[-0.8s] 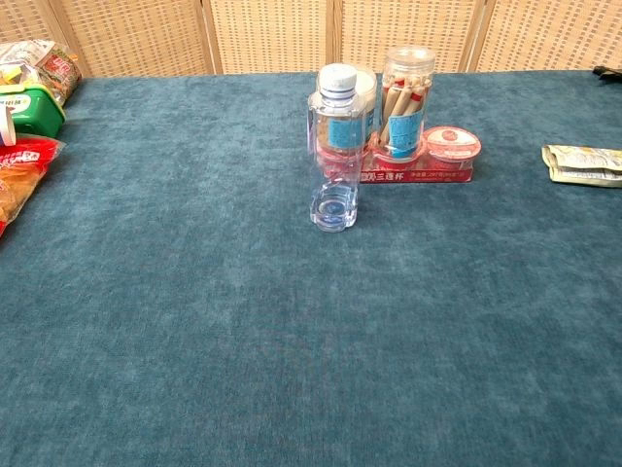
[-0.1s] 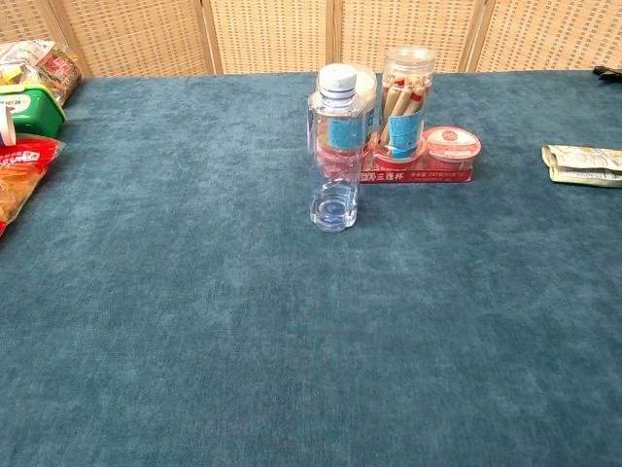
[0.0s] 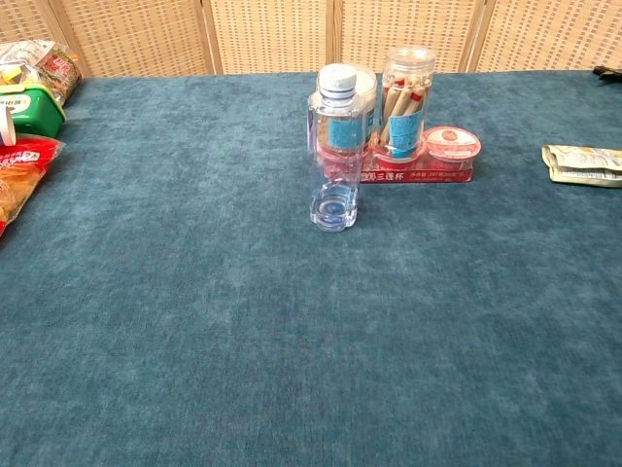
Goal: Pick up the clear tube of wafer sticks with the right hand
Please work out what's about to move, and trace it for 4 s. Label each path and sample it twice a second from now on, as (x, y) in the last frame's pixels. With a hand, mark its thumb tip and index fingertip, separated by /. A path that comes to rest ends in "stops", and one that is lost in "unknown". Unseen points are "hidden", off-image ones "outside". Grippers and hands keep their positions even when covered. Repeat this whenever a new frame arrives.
clear tube of wafer sticks: (404, 105) (404, 105) (404, 105) (404, 105) (404, 105) (404, 105) (401, 104) (442, 99) (471, 48)
right robot hand: outside outside (527, 91)/(513, 12) (482, 98)/(473, 23) (437, 115)/(432, 48) (407, 126)/(405, 60) (381, 125)/(386, 67) (400, 91)/(410, 77) (436, 24)/(445, 9)

